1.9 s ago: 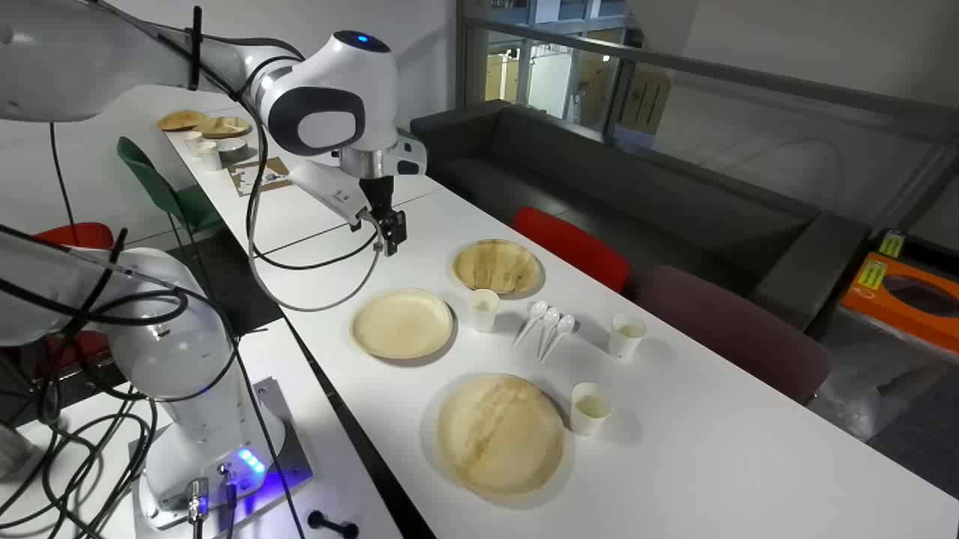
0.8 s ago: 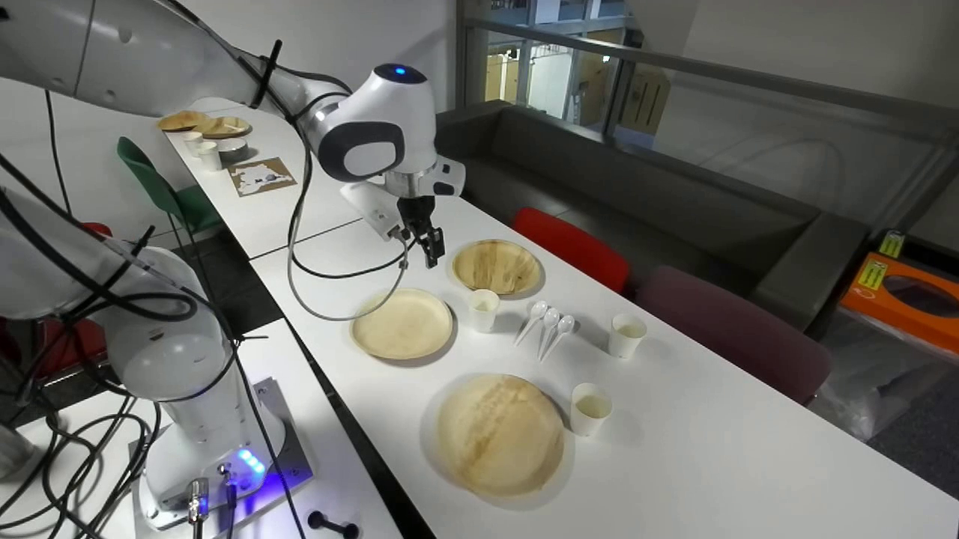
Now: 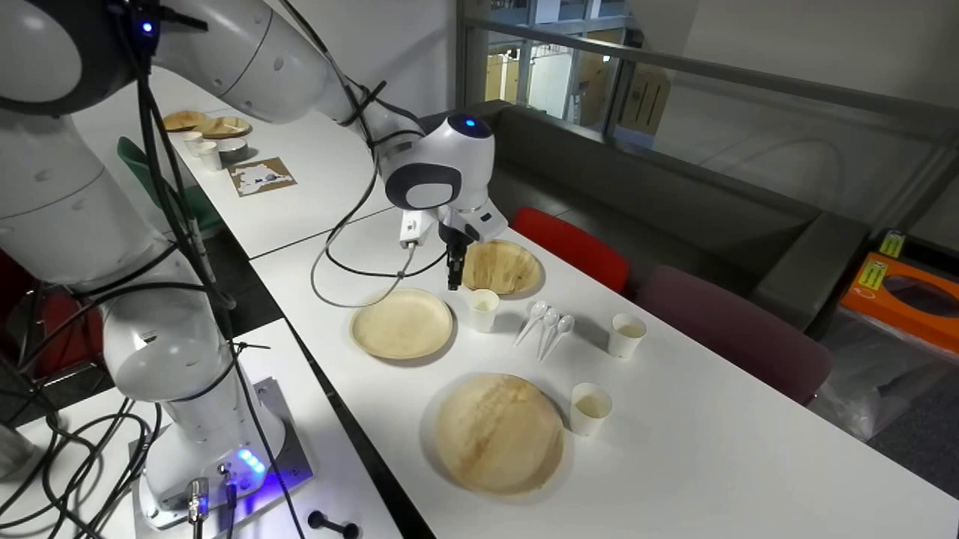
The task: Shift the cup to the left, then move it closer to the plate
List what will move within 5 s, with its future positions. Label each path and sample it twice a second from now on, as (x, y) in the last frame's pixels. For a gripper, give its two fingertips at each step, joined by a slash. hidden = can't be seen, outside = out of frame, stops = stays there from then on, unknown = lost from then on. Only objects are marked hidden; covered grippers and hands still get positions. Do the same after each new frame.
gripper: (454, 289)/(454, 258) (461, 291)/(469, 260) (460, 295)/(468, 265) (472, 314)/(480, 287) (479, 320)/(487, 294) (479, 325)/(487, 299) (475, 330)/(483, 304) (476, 333)/(485, 308) (478, 338)/(488, 313) (477, 340)/(487, 314) (471, 344)/(481, 319)

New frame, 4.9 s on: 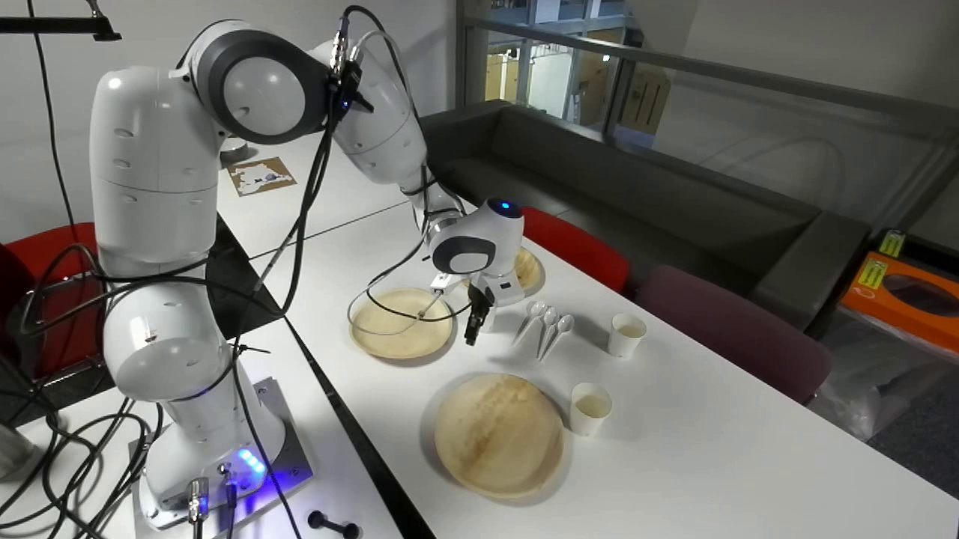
white paper cup: (482, 310) (482, 315) (482, 329) (476, 331) stops
gripper: (472, 344)/(482, 318) (470, 352)/(482, 326) (469, 366)/(482, 339) (456, 365)/(467, 338) (452, 361)/(462, 334) (457, 352)/(467, 324) (473, 326)/(482, 295) (511, 304)/(520, 271) (510, 306)/(520, 273) (570, 287)/(577, 251) (614, 296)/(627, 262)

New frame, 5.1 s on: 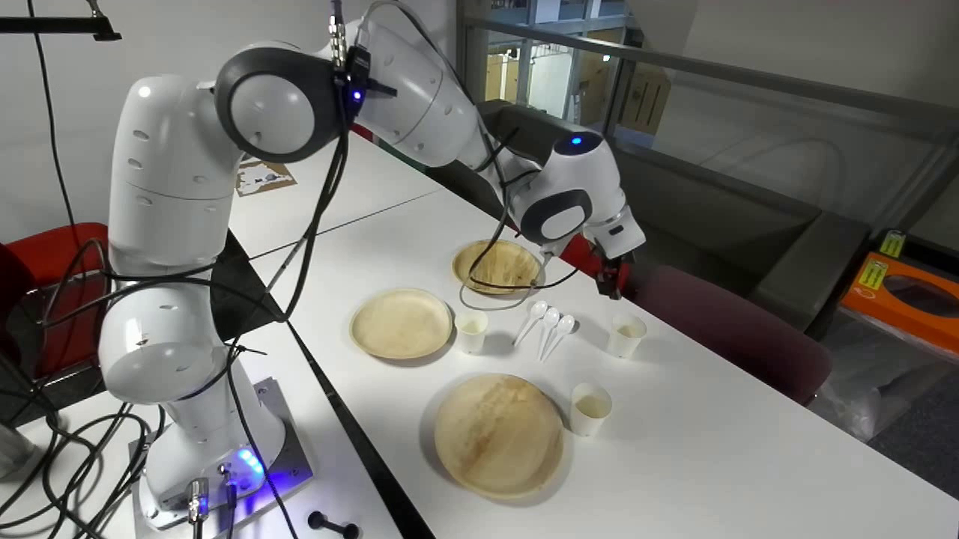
gripper: (618, 297)/(631, 264) (627, 309)/(636, 280) (626, 317)/(633, 290) (634, 316)/(637, 287) (637, 316)/(630, 288) (619, 321)/(607, 293) (627, 330)/(610, 302) (632, 333)/(613, 306) (631, 332)/(616, 312) (626, 325)/(622, 321) (620, 307)/(619, 306)

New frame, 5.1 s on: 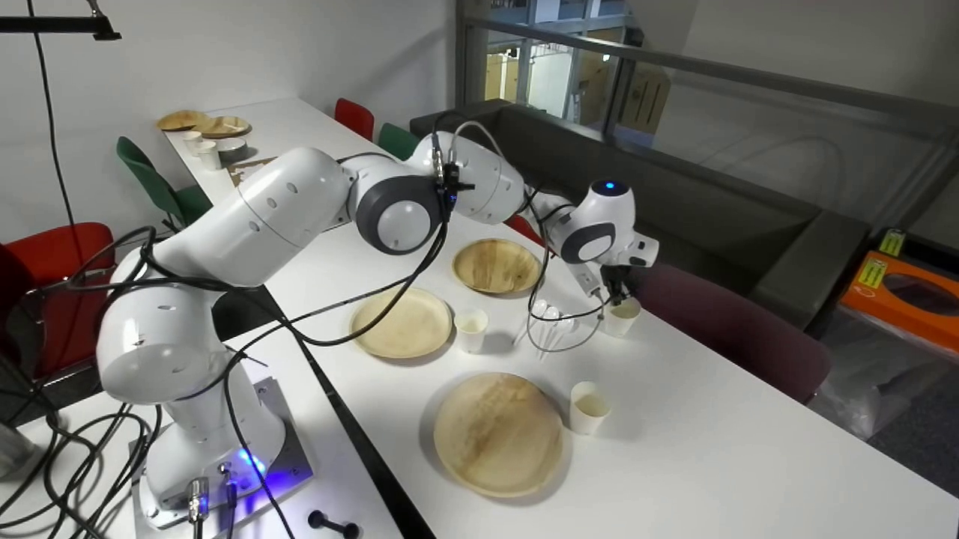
white paper cup: (620, 316) (597, 290) (580, 273) (549, 265) (492, 261) (476, 256) (459, 251) (445, 246) (437, 244) stops
gripper: (616, 305)/(616, 304) (593, 280)/(592, 279) (576, 263)/(575, 263) (548, 258)/(547, 257) (480, 251)/(479, 251) (426, 231)/(425, 230) (424, 230)/(423, 229) (441, 242)/(440, 241) (428, 242)/(427, 242) (421, 235)/(420, 235) (431, 235)/(430, 235)

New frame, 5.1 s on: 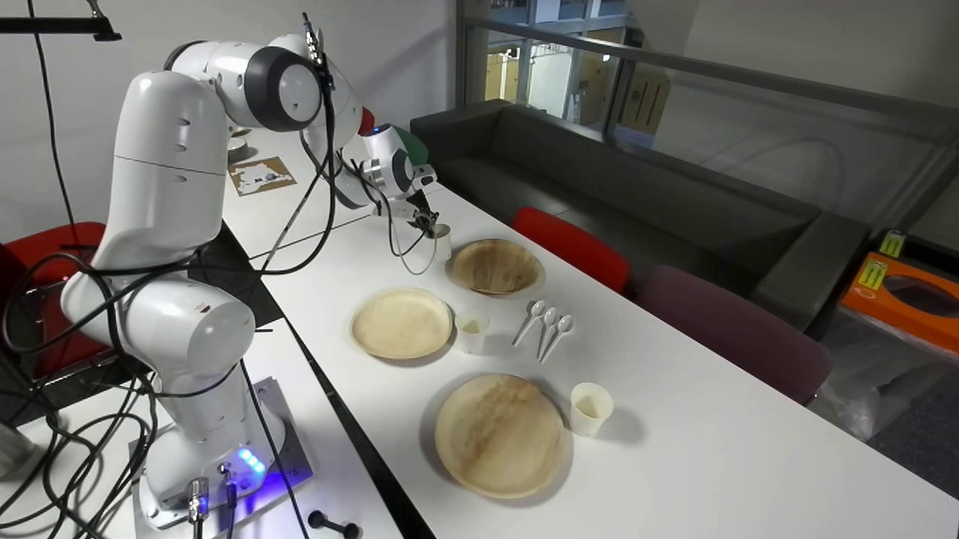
gripper: (431, 237)/(430, 236) (427, 239)/(426, 239) (426, 237)/(425, 237) (433, 237)/(422, 236) (444, 227)/(421, 225) (469, 214)/(447, 209) (510, 245)/(492, 236) (496, 285)/(482, 281) (487, 290)/(470, 286) (485, 292)/(467, 288) (471, 305)/(448, 296)

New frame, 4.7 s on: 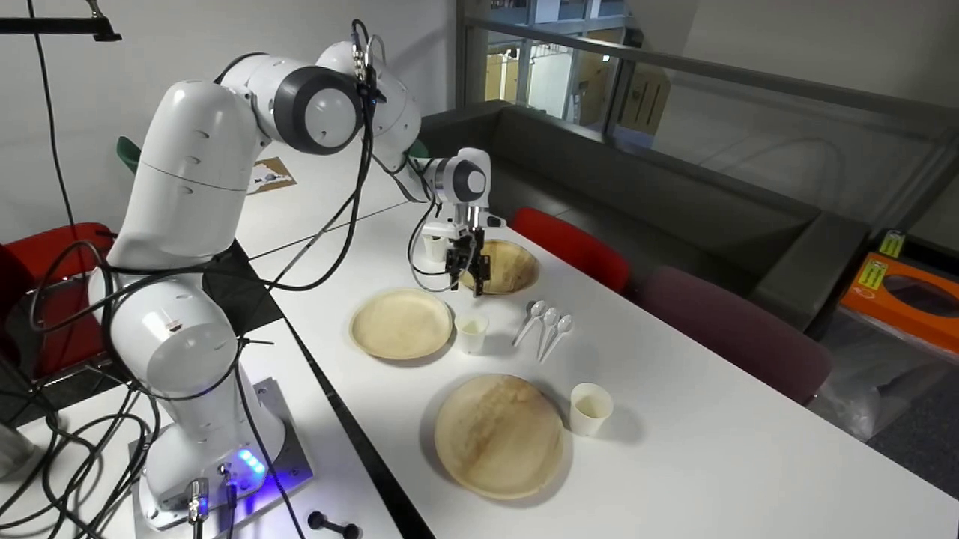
brown wooden plate: (496, 266) (495, 268) (494, 267) (495, 266) (495, 265) (496, 264) (498, 267) (505, 267) (512, 266) stops
gripper: (478, 297)/(456, 291) (468, 308)/(445, 297) (458, 304)/(440, 289) (458, 299)/(445, 282) (467, 296)/(456, 279) (465, 297)/(455, 280) (461, 303)/(451, 287) (470, 302)/(459, 285) (487, 297)/(474, 282) (479, 304)/(460, 292) (476, 292)/(453, 285)

